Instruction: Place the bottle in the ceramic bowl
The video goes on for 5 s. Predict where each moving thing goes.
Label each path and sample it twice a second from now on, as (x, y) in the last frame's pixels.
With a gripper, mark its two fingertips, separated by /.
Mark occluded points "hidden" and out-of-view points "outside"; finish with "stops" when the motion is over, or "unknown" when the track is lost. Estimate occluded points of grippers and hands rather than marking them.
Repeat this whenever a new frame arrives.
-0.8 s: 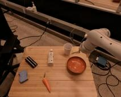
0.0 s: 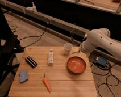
small white bottle: (51, 58) (51, 58) (51, 58) (51, 58) (51, 58) (51, 58) (51, 58) (51, 58) (51, 58) (51, 58) (54, 57)
robot's right gripper: (73, 54)/(87, 56) (73, 53)/(87, 56) (73, 53)/(87, 56) (72, 52)/(85, 55) (57, 51)/(70, 51) (47, 52)/(60, 51) (48, 53)/(60, 52) (48, 56)/(59, 56) (46, 59)/(56, 59) (47, 62)/(53, 61) (51, 59)/(52, 59)

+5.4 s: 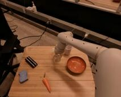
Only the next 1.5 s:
small white bottle: (58, 55) (70, 58) (77, 61) (77, 62)
robot's right gripper: (57, 58)/(58, 58) (69, 61)/(70, 61) (75, 63)/(80, 63) (72, 63)/(81, 65)

